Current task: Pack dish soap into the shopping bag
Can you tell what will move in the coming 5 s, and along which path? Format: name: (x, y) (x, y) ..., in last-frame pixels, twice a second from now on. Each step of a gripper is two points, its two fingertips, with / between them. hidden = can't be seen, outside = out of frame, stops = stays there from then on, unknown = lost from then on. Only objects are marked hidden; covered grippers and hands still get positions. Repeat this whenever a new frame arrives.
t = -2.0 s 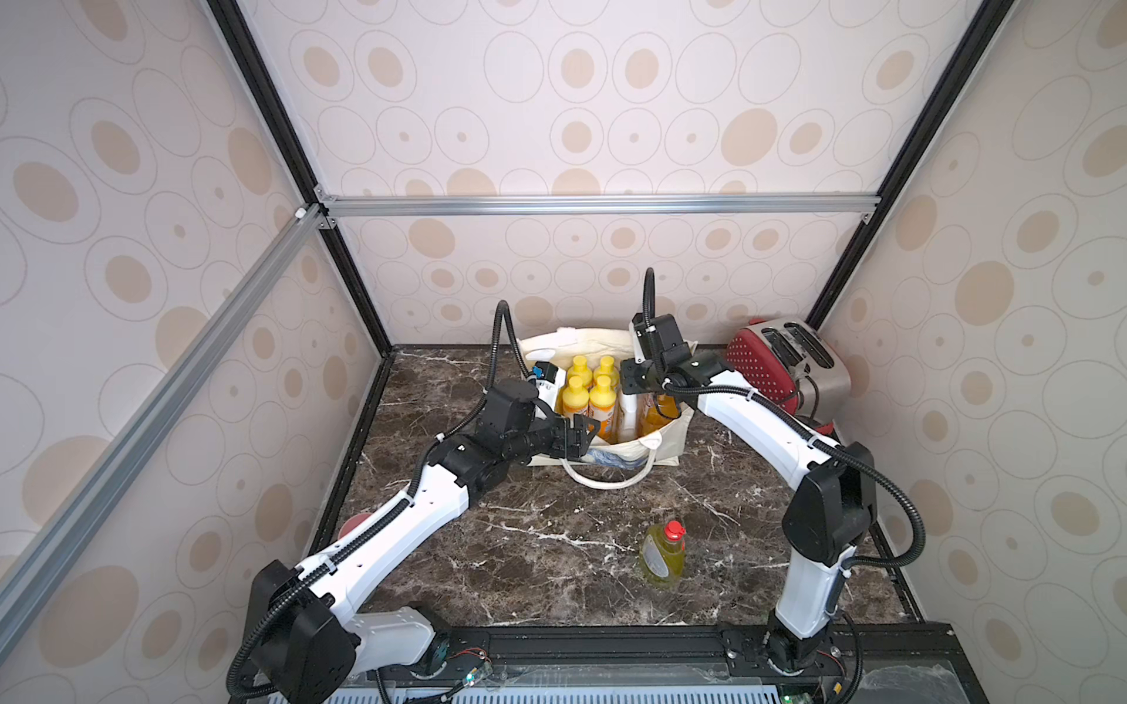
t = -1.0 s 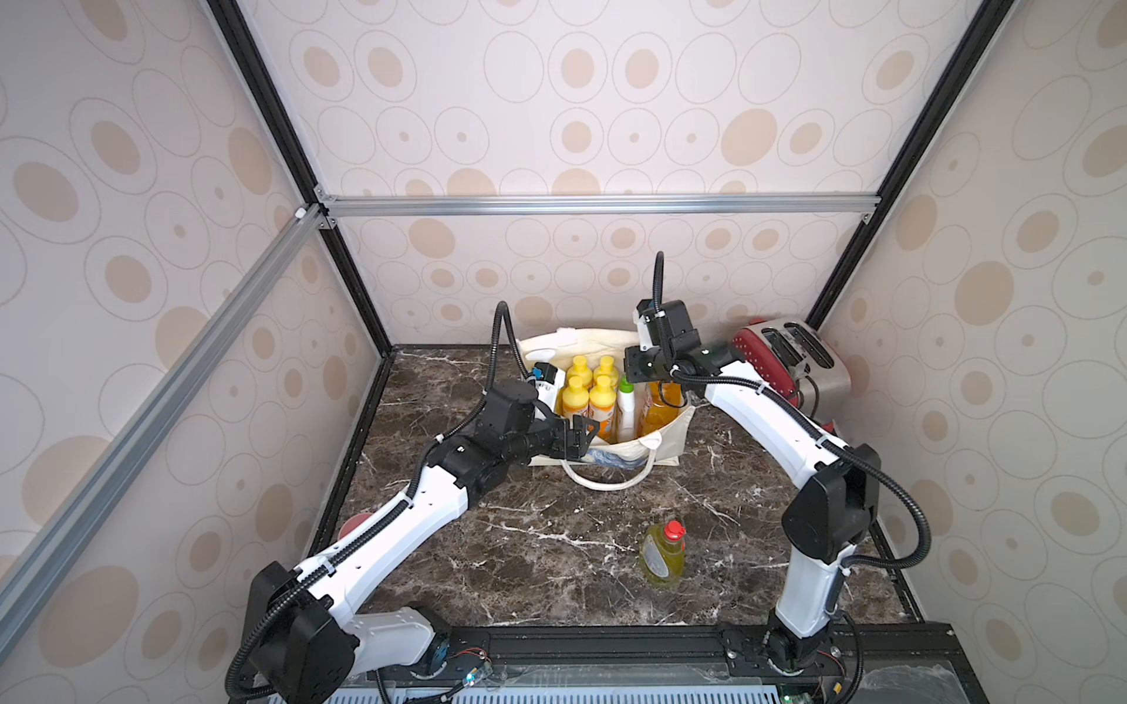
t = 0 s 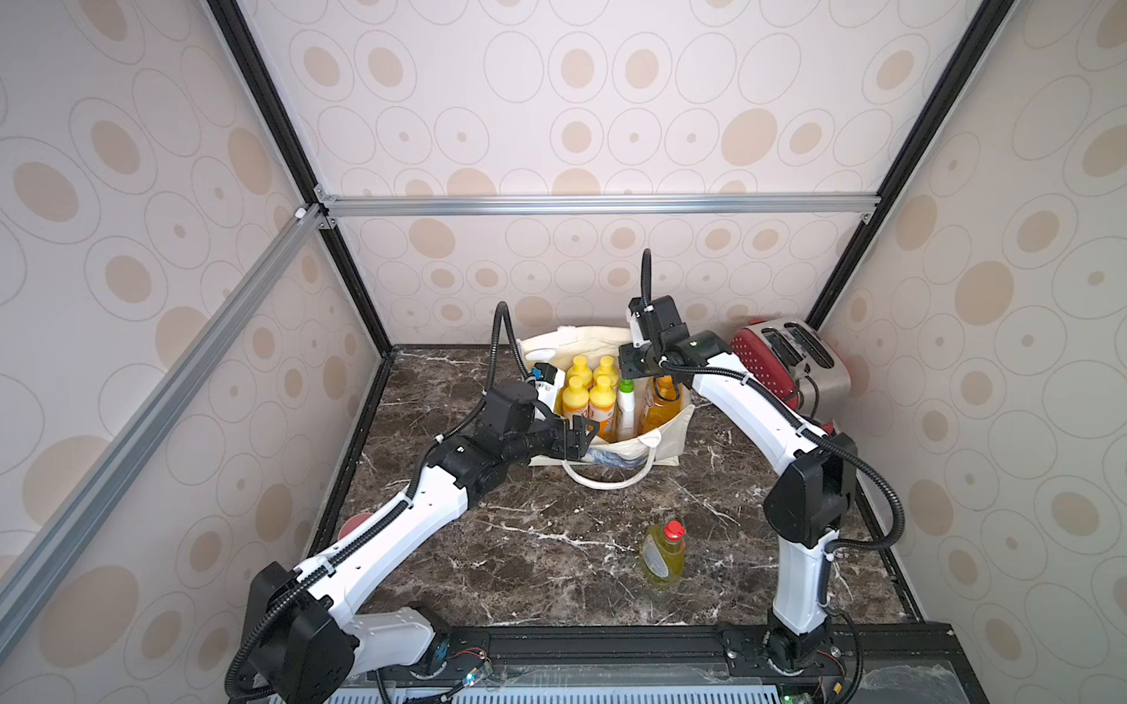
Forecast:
left gripper: (600, 424)/(593, 444) (600, 424)/(593, 444) (600, 424)/(593, 444) (600, 424)/(593, 444) (600, 425)/(593, 444) (600, 426)/(593, 444) (600, 428)/(593, 446) (594, 430)/(589, 451) (589, 433)/(585, 456) (582, 436)/(580, 459) (576, 438)/(574, 461)
right gripper: (623, 375)/(627, 356) (625, 380)/(629, 361) (634, 389)/(634, 366) (624, 392)/(629, 376) (621, 389)/(630, 377) (623, 392)/(633, 381) (631, 404)/(640, 391) (624, 409)/(632, 394) (617, 415)/(624, 398) (620, 427)/(623, 406) (643, 411)/(638, 390)

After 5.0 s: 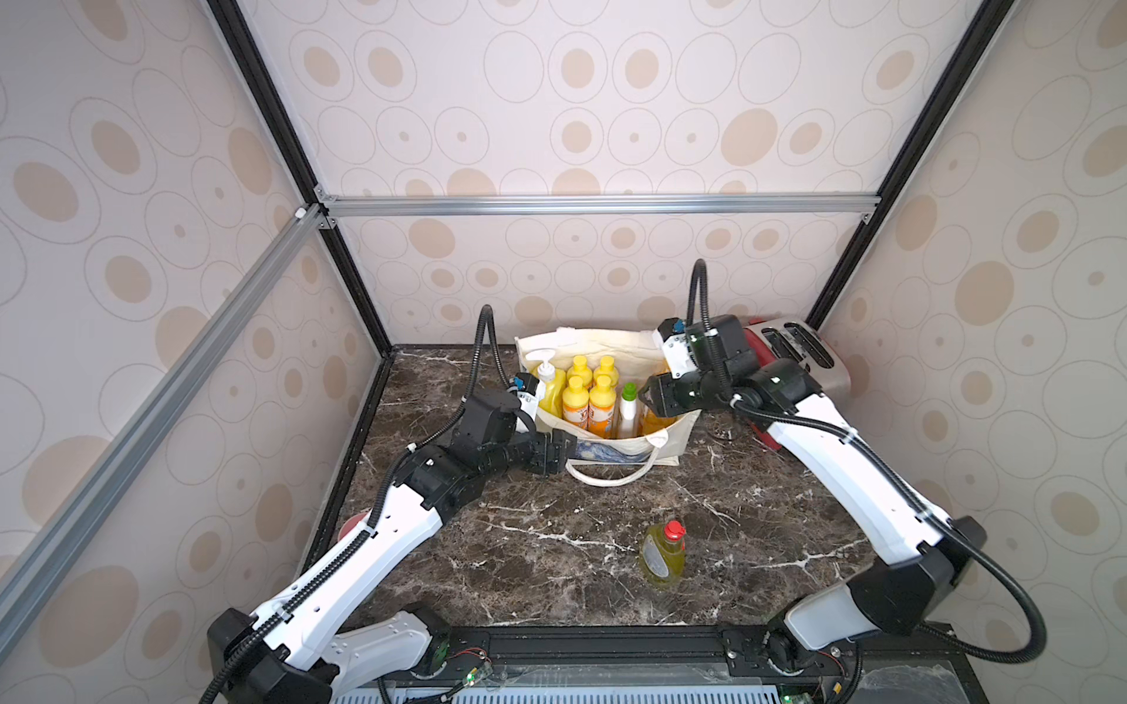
left gripper: (576, 438)/(574, 461) (604, 419)/(597, 440) (608, 444)/(600, 454) stops
right gripper: (645, 410)/(639, 389) (646, 449)/(648, 429) (636, 438)/(637, 419) (622, 410)/(625, 392) (622, 405)/(627, 389) (620, 401)/(629, 387) (623, 397)/(633, 386) (626, 383)/(638, 376) stops

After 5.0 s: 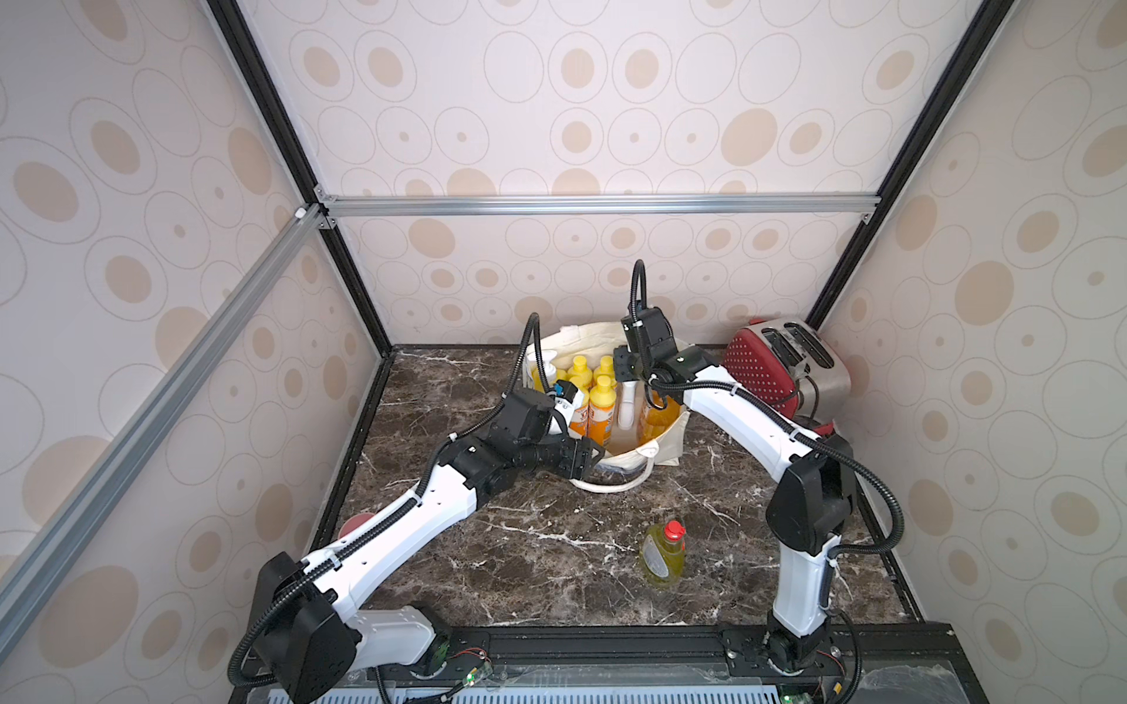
left gripper: (608, 449)/(600, 458) (563, 424)/(555, 452) (551, 424)/(542, 456) (549, 428)/(542, 458) (557, 431)/(548, 459) (565, 430)/(558, 458) (599, 423)/(591, 447) (619, 439)/(608, 459) (651, 455)/(632, 477) (680, 515)/(659, 544) (628, 463)/(607, 497)
right gripper: (622, 378)/(636, 375) (623, 385)/(639, 382) (618, 401)/(634, 394) (620, 401)/(636, 394) (620, 408)/(636, 401) (626, 388)/(635, 370) (664, 434)/(662, 412) (662, 468)/(660, 450) (690, 452)/(682, 429) (720, 460)/(714, 436) (692, 439)/(685, 419)

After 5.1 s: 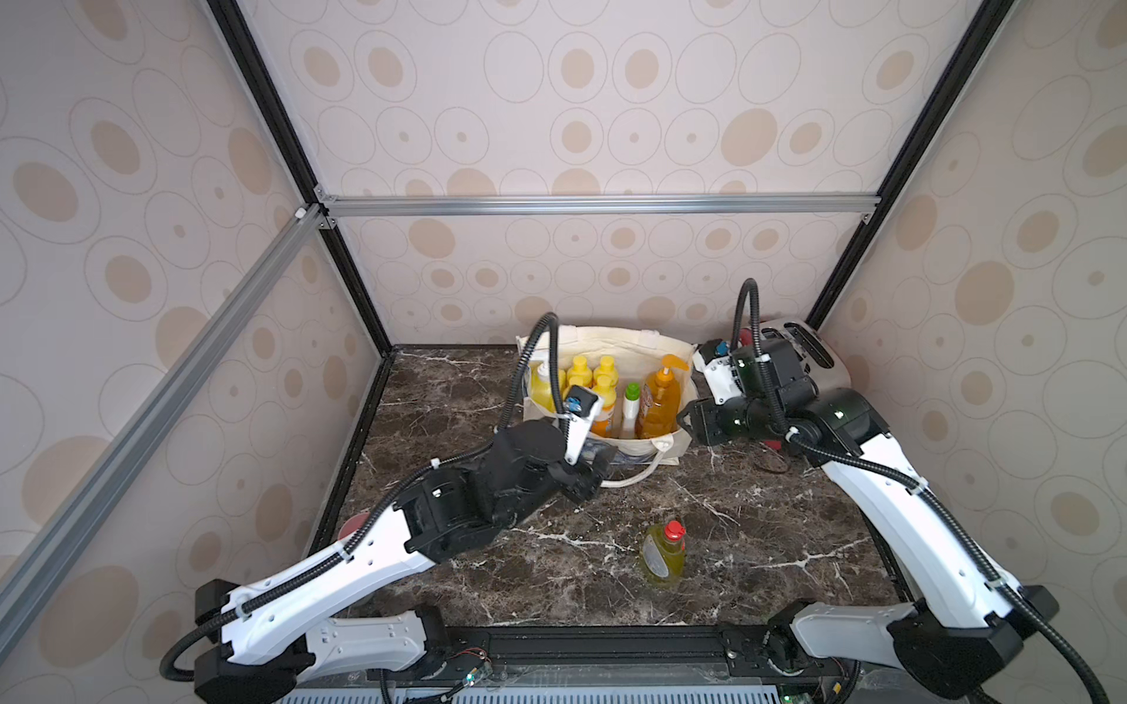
left gripper: (616, 451)/(595, 486) (625, 442)/(613, 466) (623, 449)/(608, 477) (593, 437)/(583, 466) (563, 426)/(558, 456) (563, 426)/(558, 456) (564, 428)/(558, 456) (574, 432)/(565, 464) (633, 476)/(614, 505) (682, 516)/(657, 544) (687, 531)/(665, 555)
right gripper: (685, 435)/(678, 415) (634, 398)/(632, 377) (625, 392)/(634, 382) (622, 392)/(633, 382) (620, 392)/(632, 382) (625, 378)/(637, 371) (625, 382)/(637, 374) (626, 382)/(636, 368) (690, 410)/(693, 389) (742, 438)/(740, 412) (744, 448)/(741, 423)

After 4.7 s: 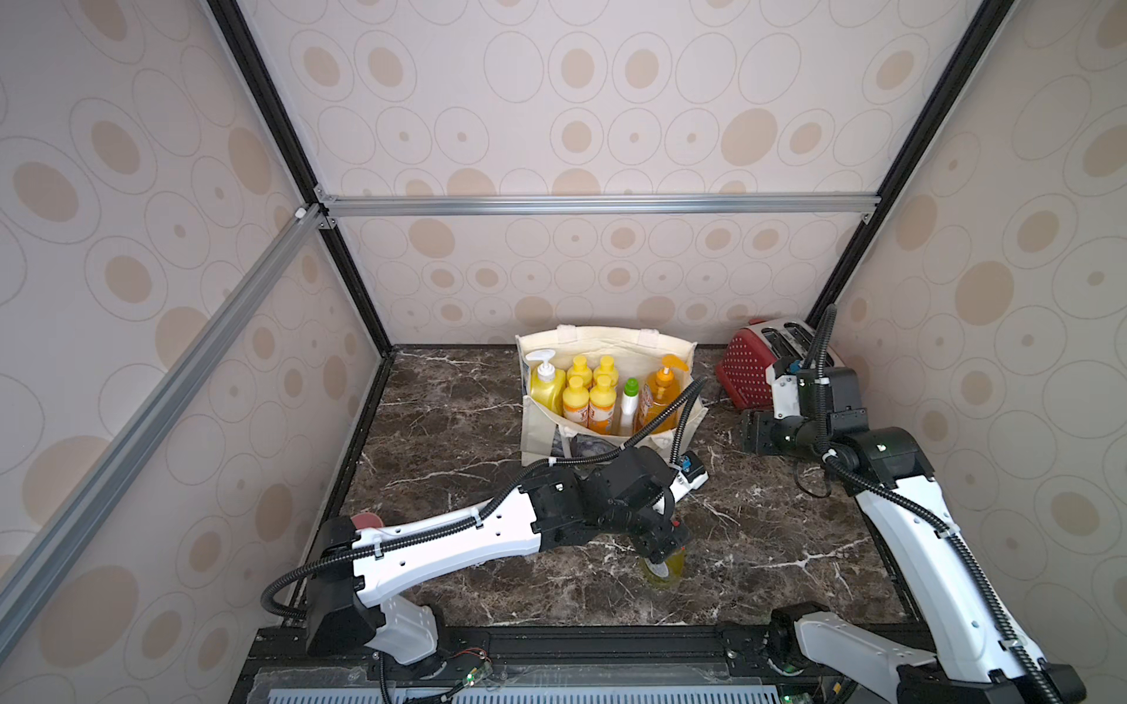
dish soap bottle with red cap: (664, 551) (664, 551) (662, 549) (650, 534) (643, 460) (633, 388) (636, 380) (643, 402) hidden hidden hidden
left gripper: (687, 528)/(664, 556) (687, 533)/(666, 554) (680, 526)/(667, 539) (674, 508)/(660, 521) (666, 426)/(651, 436) (661, 350)/(644, 359) (667, 347)/(649, 354) (666, 372)/(648, 379) (659, 396)/(641, 404) (653, 408)/(633, 418) (639, 394)/(617, 415)
right gripper: (743, 447)/(741, 422) (745, 449)/(741, 424) (736, 449)/(734, 426) (729, 439)/(727, 416) (715, 419)/(715, 396) (695, 411)/(696, 395) (686, 421)/(686, 410) stops

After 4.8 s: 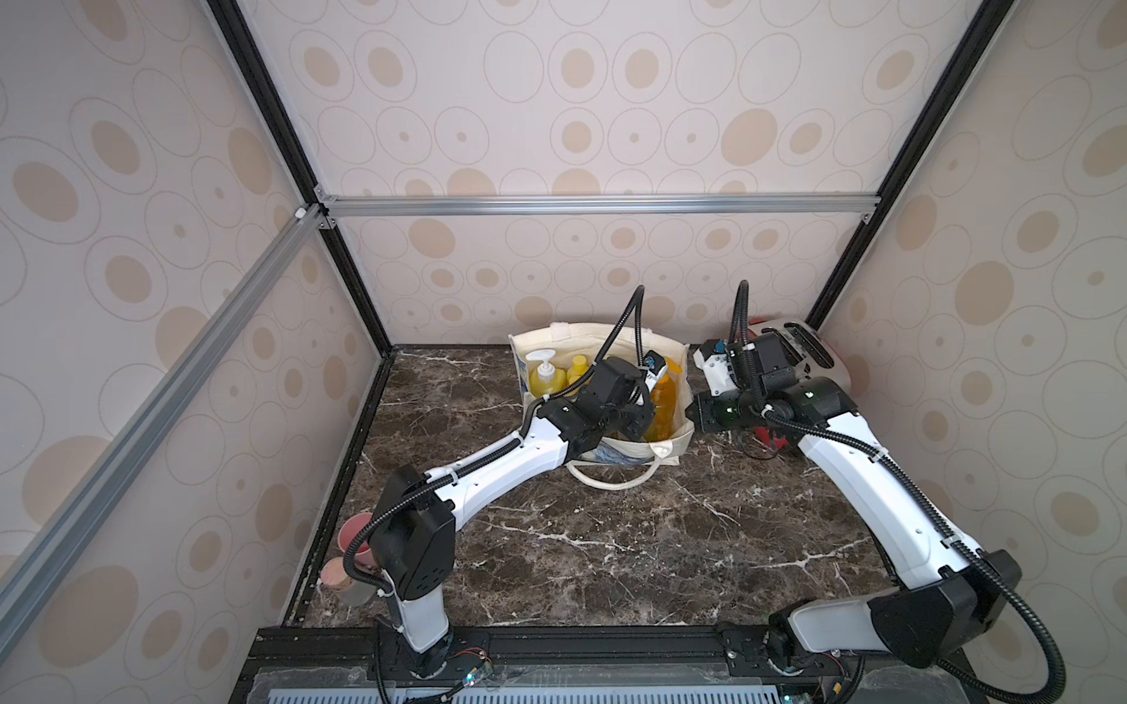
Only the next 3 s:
left gripper: (653, 407)/(629, 419) (617, 376)/(599, 410) (574, 360)/(557, 408) (493, 434)/(427, 445) (460, 454)/(391, 465) (468, 453)/(396, 465) (474, 442)/(405, 449)
right gripper: (687, 417)/(687, 407) (683, 417)/(684, 405) (684, 421)/(686, 407) (719, 450)/(723, 433) (727, 472)/(731, 454) (717, 473)/(718, 450) (717, 472)/(718, 449)

